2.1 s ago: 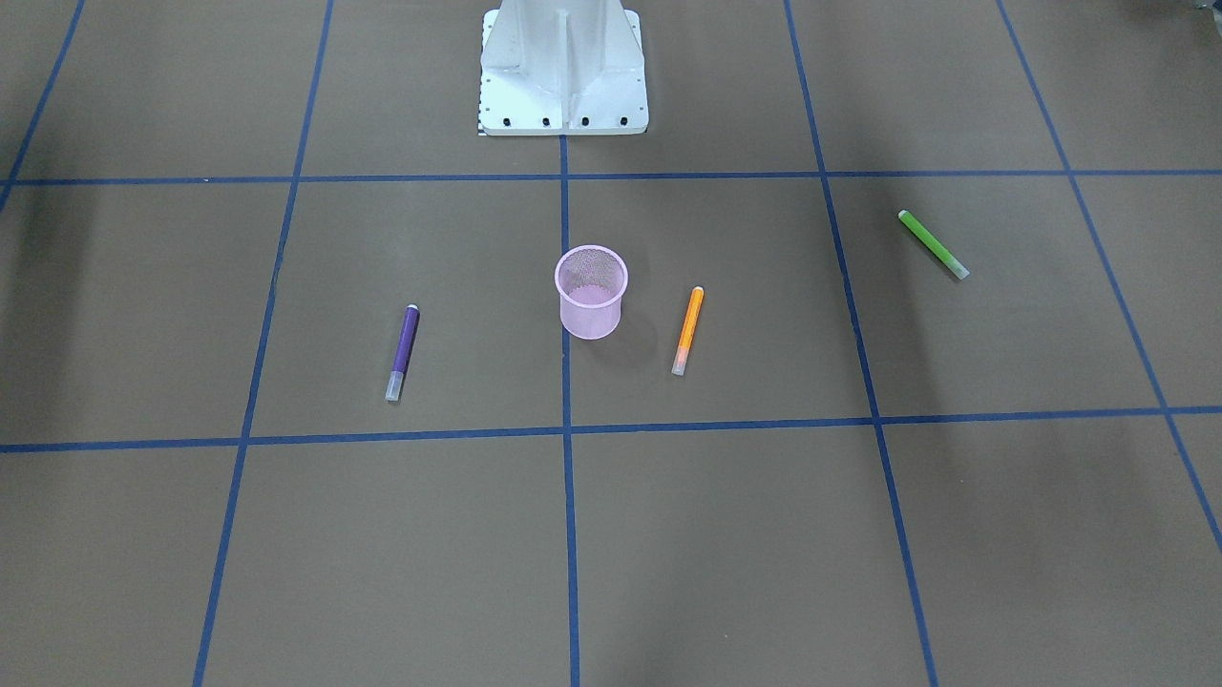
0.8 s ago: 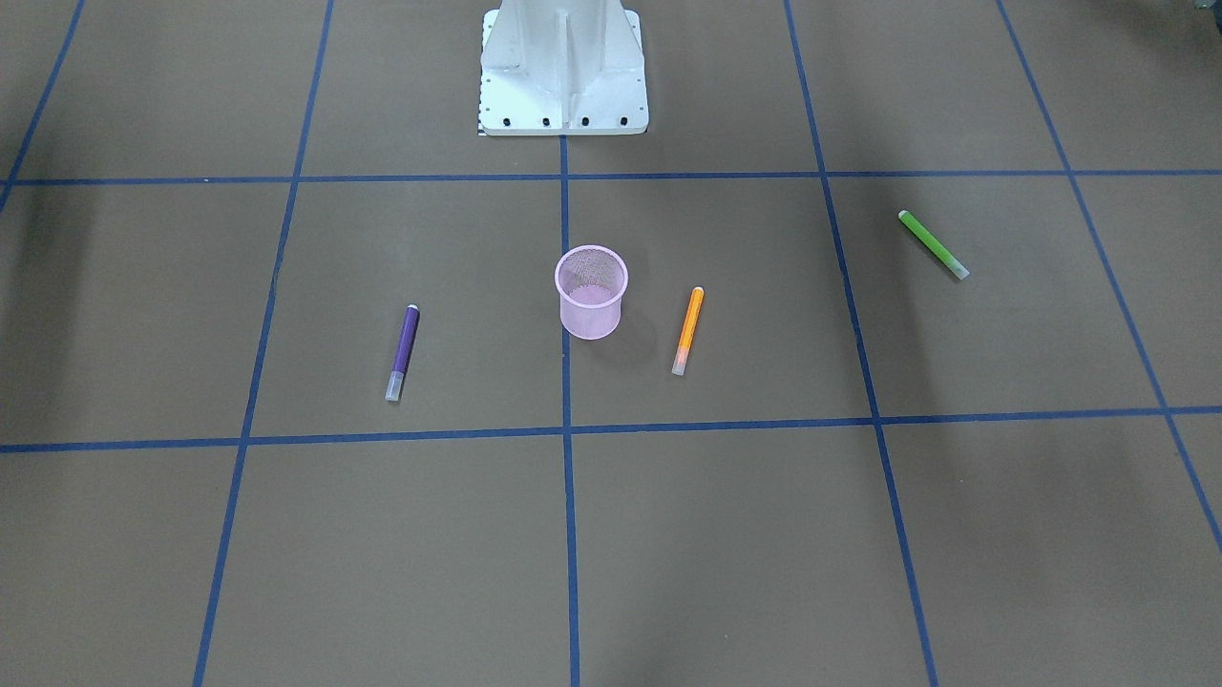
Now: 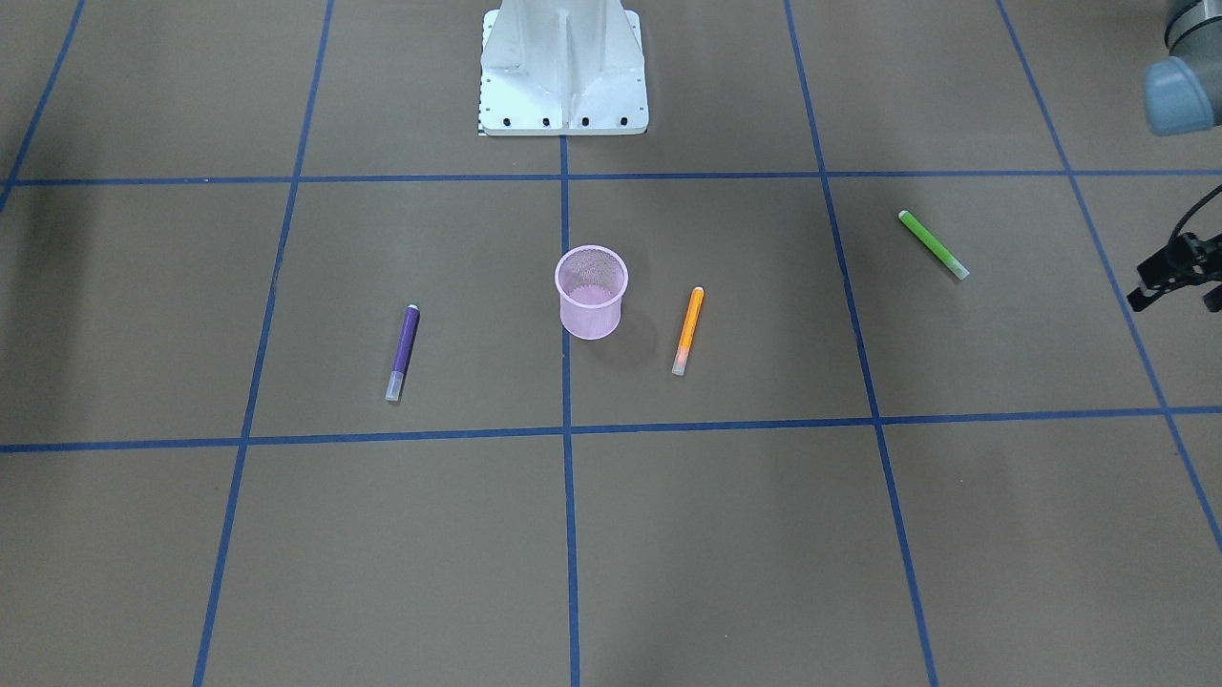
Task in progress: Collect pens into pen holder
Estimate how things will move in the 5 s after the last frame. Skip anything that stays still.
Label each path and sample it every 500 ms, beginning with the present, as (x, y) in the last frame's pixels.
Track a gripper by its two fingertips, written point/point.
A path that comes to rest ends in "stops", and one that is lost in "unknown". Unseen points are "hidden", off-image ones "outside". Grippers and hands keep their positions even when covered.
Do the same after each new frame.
robot's left gripper: (1212, 310)/(1141, 308) (1092, 280)/(1035, 291) (1004, 247)/(953, 268) (980, 243)/(929, 263) (974, 250)/(924, 270) (970, 257)/(925, 274) (963, 261)/(932, 272) (961, 261)/(934, 271) (960, 262)/(936, 271) stops

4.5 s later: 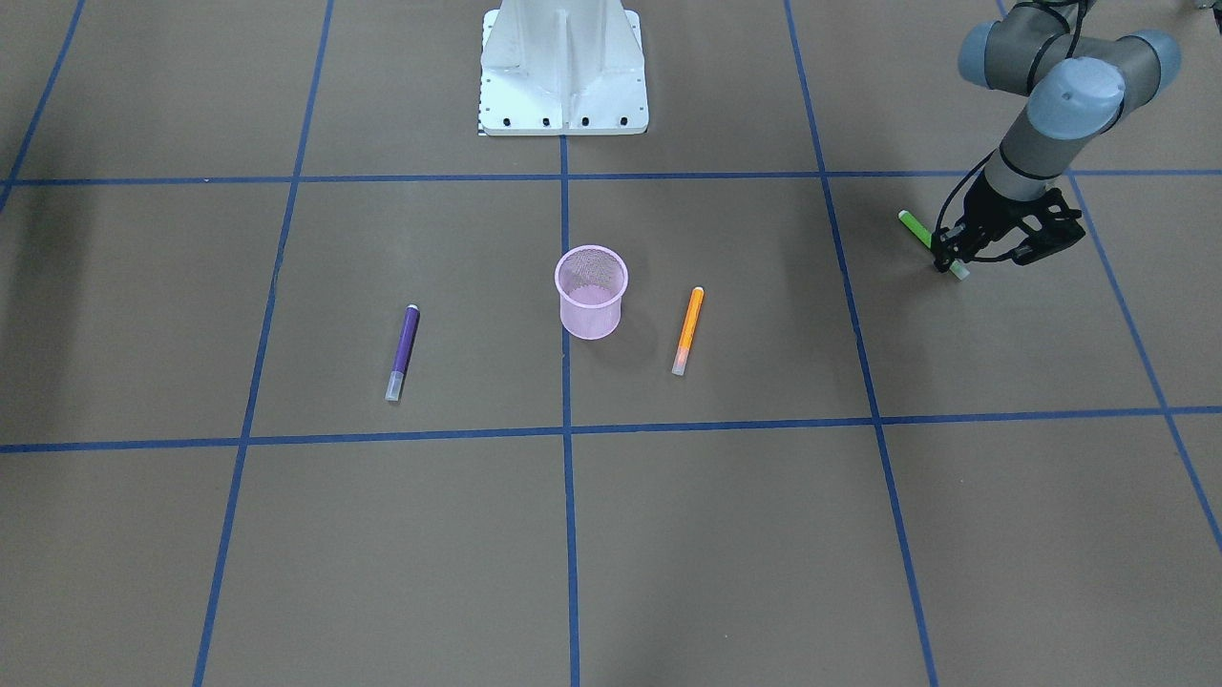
green pen: (934, 244) (932, 243) (931, 241) (916, 251) (890, 270) (855, 284) (815, 296) (803, 301) stops
robot's left gripper: (958, 263)/(939, 270) (950, 263)/(941, 267) (941, 254)/(932, 257) (952, 286)/(942, 286) (913, 304)/(900, 303) (851, 311)/(838, 309) (824, 326)/(810, 324) (822, 330)/(808, 329) stops

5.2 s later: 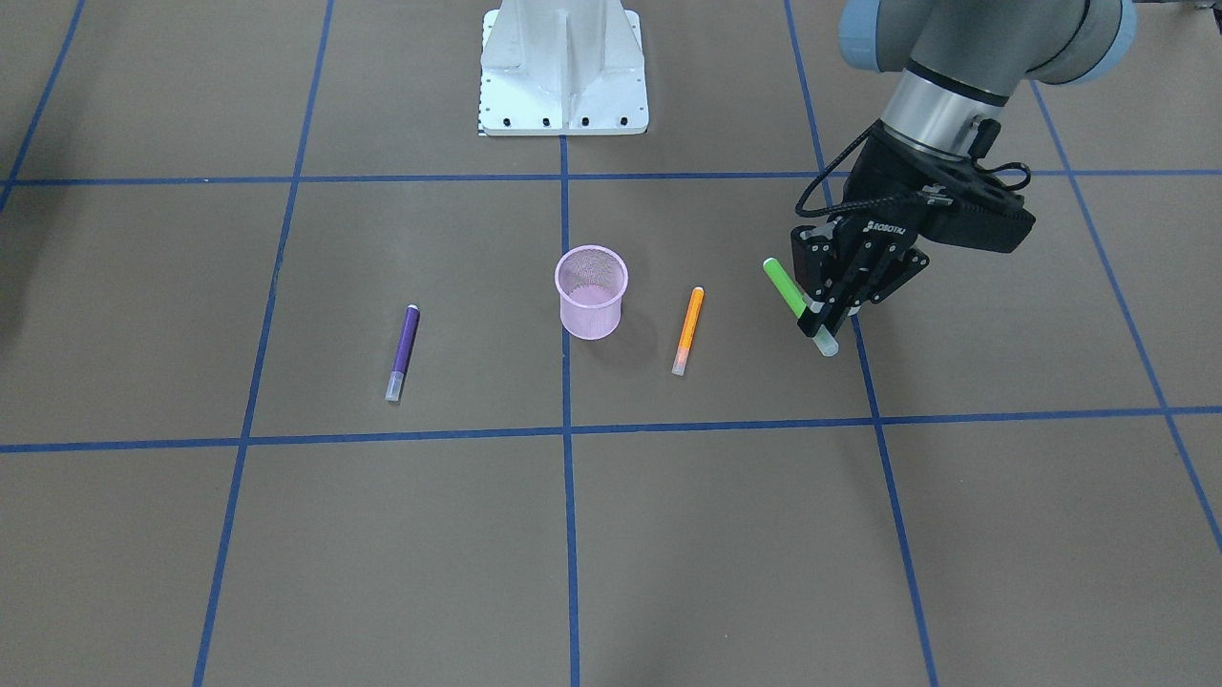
green pen: (800, 305) (800, 305) (799, 305) (780, 304) (713, 298) (646, 292) (595, 290) stops
robot's left gripper: (820, 335)/(806, 334) (820, 335)/(806, 333) (820, 335)/(806, 333) (753, 333)/(738, 331) (672, 307)/(657, 304) (610, 294)/(596, 292) (606, 314)/(592, 312) (600, 313)/(586, 310) (602, 306)/(588, 304) (620, 304)/(578, 295) (636, 288)/(563, 272)

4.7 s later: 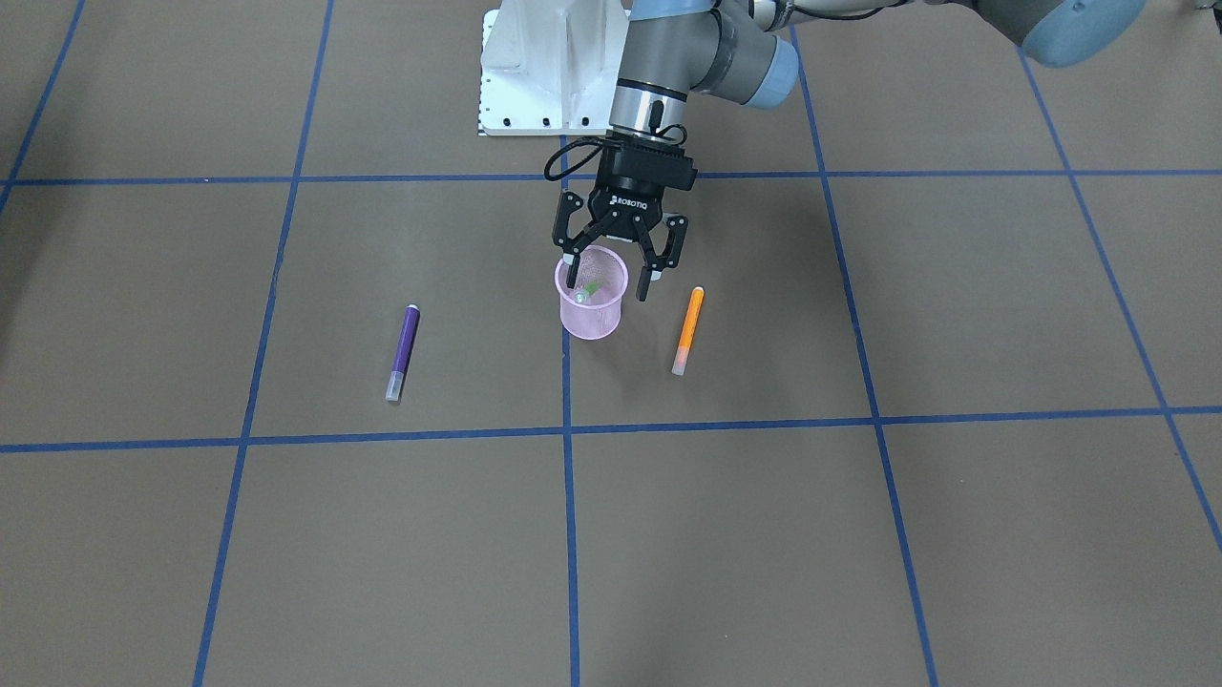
yellow pen: hidden hidden hidden hidden hidden hidden (2, 334) (64, 334) (152, 334) (188, 328) (200, 325)
robot's left gripper: (628, 302)/(573, 291) (637, 286)/(565, 269) (639, 286)/(567, 268) (680, 310)/(608, 295) (726, 327)/(654, 310) (736, 341)/(669, 326) (728, 351)/(663, 337) (715, 349)/(658, 336) (704, 348)/(653, 336) (692, 345)/(657, 336) (691, 344)/(660, 337)
robot's right gripper: outside outside outside outside outside outside outside (56, 346)/(40, 357) (150, 337)/(136, 347) (188, 327)/(174, 337) (199, 325)/(185, 335)

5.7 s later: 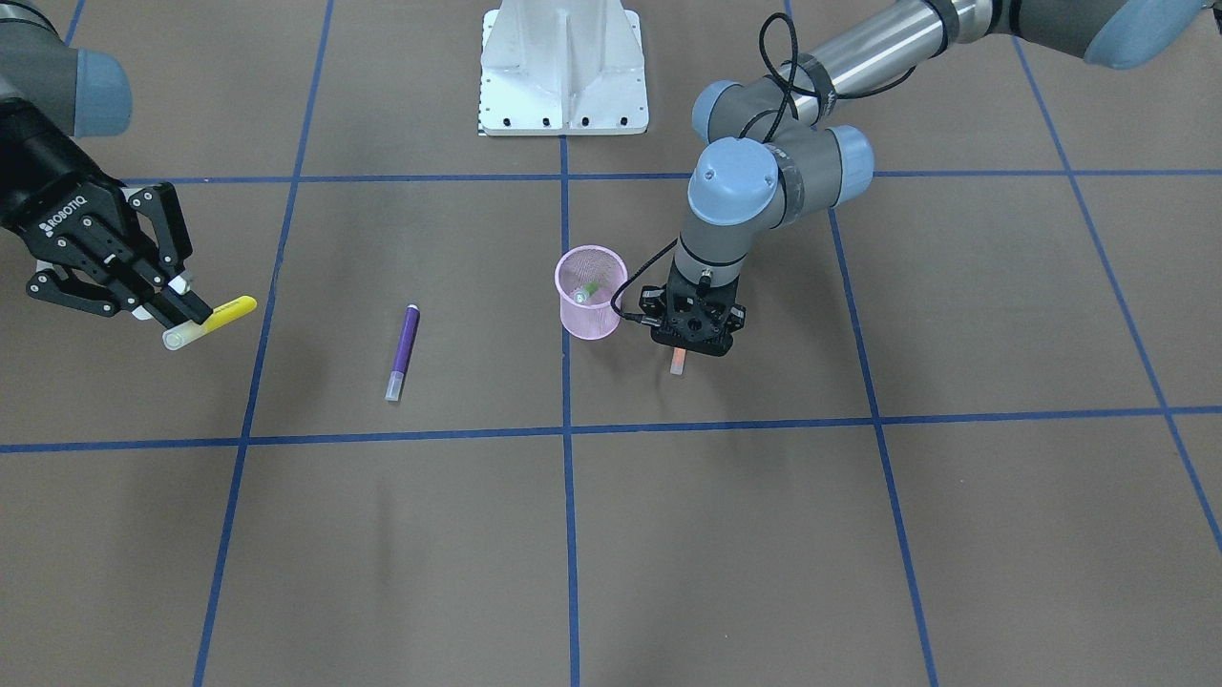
orange pen: (685, 330) (697, 326) (739, 331) (784, 338) (789, 339) (792, 340) (792, 338) (792, 331) (792, 324) (719, 295) (671, 287)
yellow pen: (210, 322) (251, 309) (377, 285) (520, 265) (568, 270) (599, 276) (597, 284) (596, 290) stops
robot's left gripper: (685, 345)/(669, 342) (684, 338)/(672, 334) (733, 343)/(719, 340) (787, 354)/(773, 351) (793, 356)/(778, 353) (794, 357)/(780, 354) (793, 356)/(779, 353) (801, 355)/(786, 351) (805, 339)/(788, 336) (736, 312)/(719, 310) (667, 281)/(651, 279)
robot's right gripper: (206, 323)/(192, 333) (232, 307)/(219, 319) (387, 290)/(374, 301) (532, 257)/(520, 267) (591, 258)/(580, 267) (610, 269)/(599, 277) (613, 265)/(601, 273) (626, 243)/(575, 278) (532, 265)/(459, 297) (390, 305)/(310, 311) (342, 330)/(264, 327)

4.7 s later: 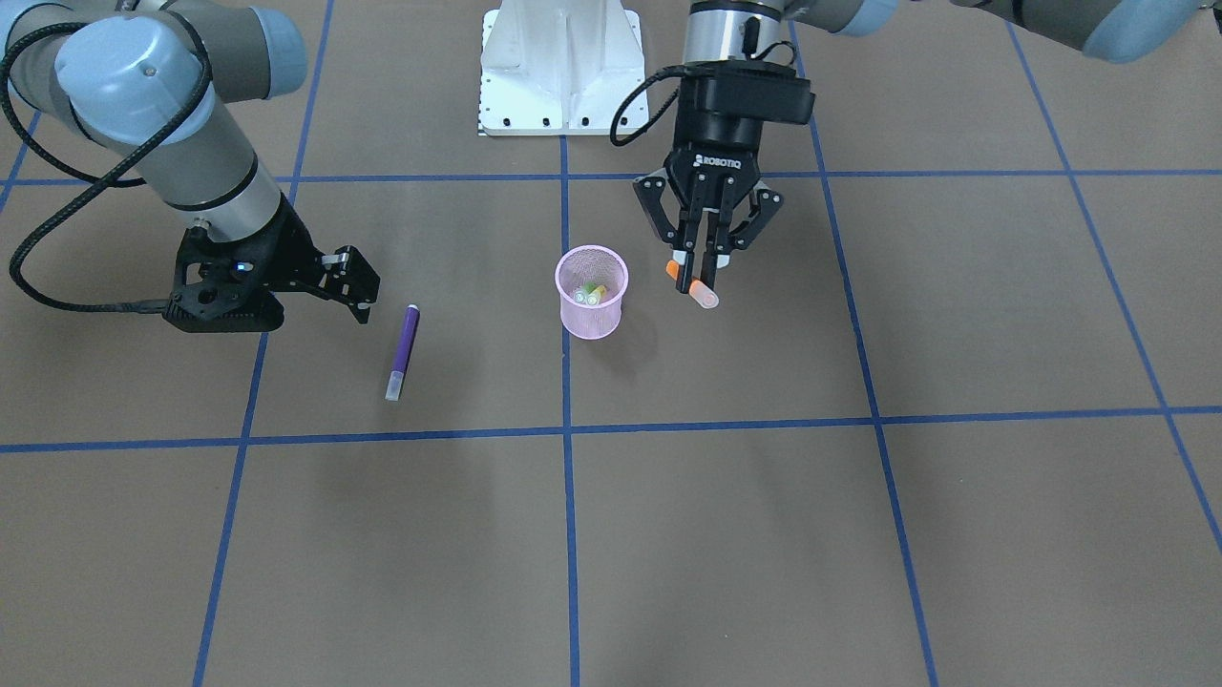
orange pen: (691, 284) (662, 288) (633, 291) (609, 294) (602, 294) stops
robot's left gripper: (708, 299)/(690, 297) (658, 280)/(641, 278) (618, 302)/(604, 297) (612, 309)/(598, 303) (607, 303)/(594, 297) (594, 288)/(581, 282) (603, 290)/(590, 284) (608, 286)/(578, 273) (650, 271)/(580, 237) (720, 293)/(650, 260) (733, 299)/(663, 266)
robot's right gripper: (367, 316)/(288, 318) (341, 330)/(264, 327) (344, 328)/(267, 325) (343, 330)/(267, 327) (342, 334)/(267, 329) (357, 339)/(283, 333) (371, 340)/(298, 336) (382, 348)/(311, 344) (404, 361)/(333, 359) (422, 361)/(355, 359) (424, 367)/(365, 366)

